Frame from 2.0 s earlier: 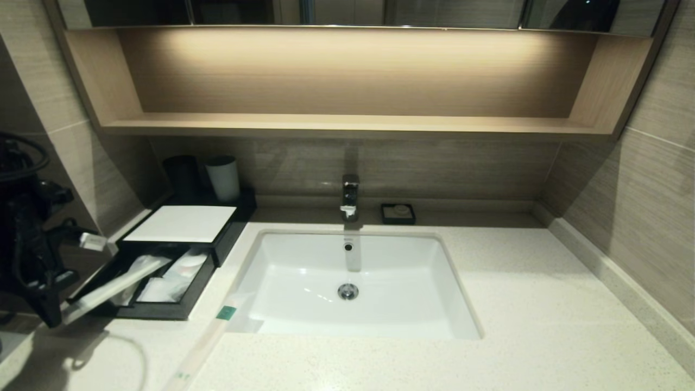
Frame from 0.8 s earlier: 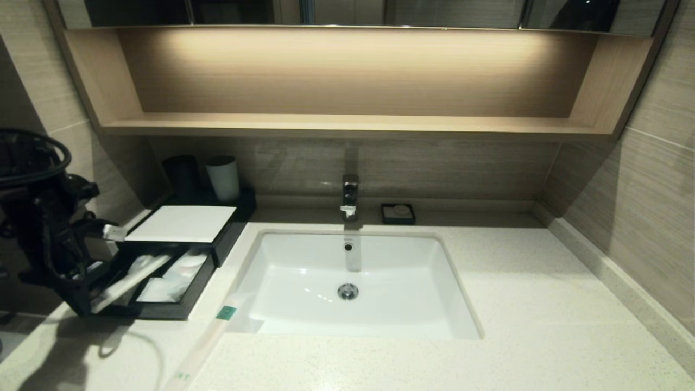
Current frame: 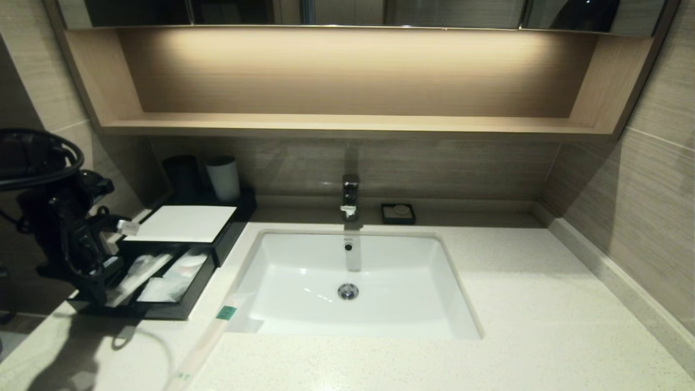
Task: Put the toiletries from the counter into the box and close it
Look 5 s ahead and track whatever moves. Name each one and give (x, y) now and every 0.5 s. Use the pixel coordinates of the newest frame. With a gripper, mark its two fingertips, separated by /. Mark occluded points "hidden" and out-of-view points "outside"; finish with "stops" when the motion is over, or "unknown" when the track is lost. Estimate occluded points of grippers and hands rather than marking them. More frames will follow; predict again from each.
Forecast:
robot's left gripper: (100, 305)/(102, 305) (112, 300)/(113, 300) (110, 300)/(112, 300) (104, 308)/(105, 308) (103, 313)/(104, 313) (107, 313)/(108, 314) (120, 308)/(121, 308) (127, 300)/(128, 301) (127, 284)/(129, 284) (149, 275)/(151, 275) (191, 281)/(192, 281)

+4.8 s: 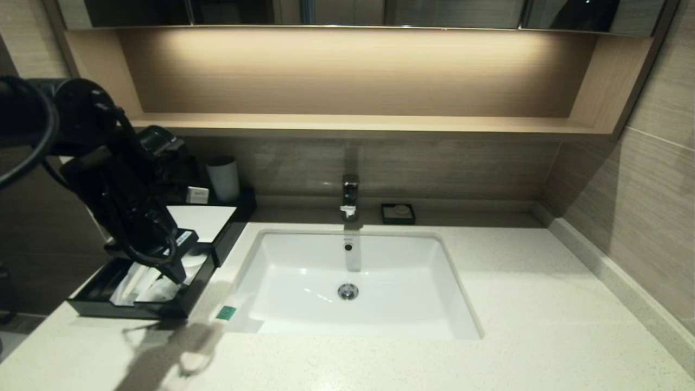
robot's left gripper: (178, 280)/(179, 280) (190, 284)/(209, 289) (198, 295)/(235, 306) (203, 297)/(246, 314) (204, 301)/(251, 317) (209, 304)/(256, 319) (211, 308)/(259, 320) (213, 308)/(261, 319) stops

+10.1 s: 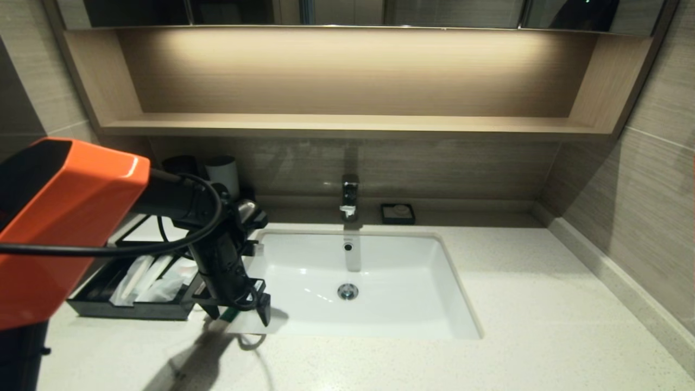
toothbrush packet with green label: (204, 346) (204, 346) (208, 348) (211, 347) (206, 336) (191, 317) (168, 294) (128, 281) (98, 282) (90, 289) (95, 297)
robot's left gripper: (215, 317)/(264, 325) (215, 316)/(264, 325) (227, 319)/(250, 323) (233, 316)/(243, 318) (230, 301)/(240, 302) (215, 280)/(225, 281) (186, 254)/(197, 255) (148, 242)/(160, 243) (117, 244)/(130, 245) (108, 251)/(121, 252) (117, 264)/(129, 265)

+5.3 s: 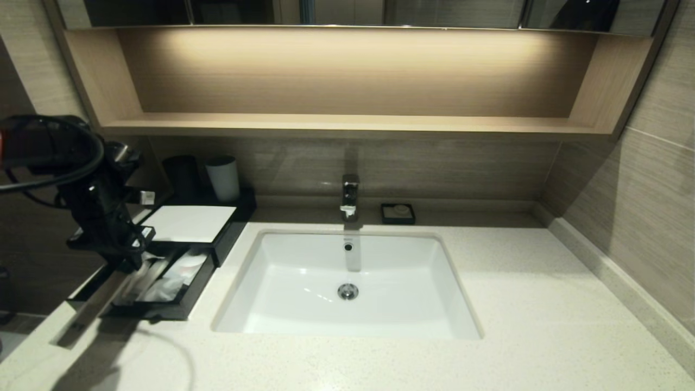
toothbrush packet with green label: (101, 300) (114, 301) (122, 299) (130, 297) (136, 293) stops
robot's left gripper: (123, 267)/(135, 268) (133, 269)/(144, 270) (137, 268)/(148, 270) (146, 268)/(157, 269) (151, 265)/(162, 266) (152, 264)/(163, 265) (140, 261)/(173, 264) (126, 246)/(174, 248) (102, 258)/(139, 257) (74, 302)/(76, 302) (64, 351)/(66, 350)

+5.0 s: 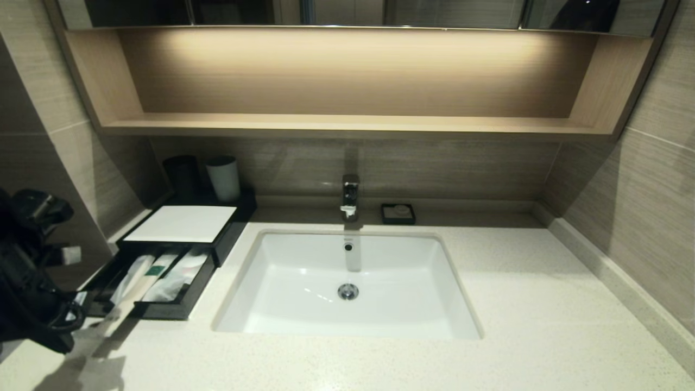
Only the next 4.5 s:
toothbrush packet with green label: (137, 292) (137, 292) (138, 291) (142, 287) (147, 281) (149, 277) (151, 275) (153, 273) stops
robot's left gripper: (64, 351)/(66, 350) (76, 362)/(77, 362) (89, 353)/(91, 352) (101, 341)/(103, 340) (107, 331)/(109, 331) (113, 325)/(115, 325) (118, 322)/(119, 322) (119, 318)/(120, 318) (120, 315)/(121, 315) (120, 312)/(121, 311)

